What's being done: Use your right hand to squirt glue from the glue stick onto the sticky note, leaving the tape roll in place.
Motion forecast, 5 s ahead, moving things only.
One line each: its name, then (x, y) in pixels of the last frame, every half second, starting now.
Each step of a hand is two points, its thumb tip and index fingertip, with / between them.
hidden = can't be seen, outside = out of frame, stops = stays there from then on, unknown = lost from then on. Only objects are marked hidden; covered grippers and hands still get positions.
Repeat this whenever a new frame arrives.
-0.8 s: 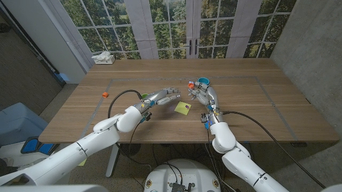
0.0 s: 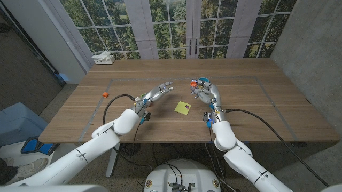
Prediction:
glue stick with orange ends: (194, 87) (195, 86) (195, 85) (196, 84) (198, 84) (199, 85) (200, 87) (200, 89) (200, 91) stops
left hand: (173, 88)/(173, 83) (167, 83)/(167, 79) (162, 79)/(162, 74) (157, 76)/(157, 70) (152, 75)/(153, 69) (148, 75)/(149, 68) (145, 75)/(146, 68) (143, 75)/(142, 67) (142, 74)/(141, 66) stops
right hand: (191, 88)/(192, 81) (192, 87)/(192, 80) (193, 86)/(193, 79) (194, 86)/(194, 79) (195, 88)/(194, 80) (196, 90)/(194, 81) (196, 92)/(194, 83) (196, 94)/(194, 86) (196, 96)/(194, 88) (194, 98)/(193, 90) (194, 98)/(192, 91)

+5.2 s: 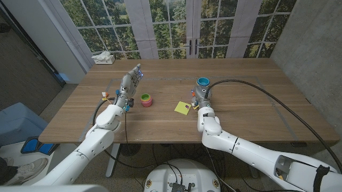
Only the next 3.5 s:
right hand: (193, 98)/(192, 91) (194, 95)/(193, 87) (194, 92)/(193, 83) (194, 90)/(194, 79) (197, 88)/(196, 79) (201, 86)/(198, 79) (204, 82)/(201, 77) (206, 81)/(203, 76)

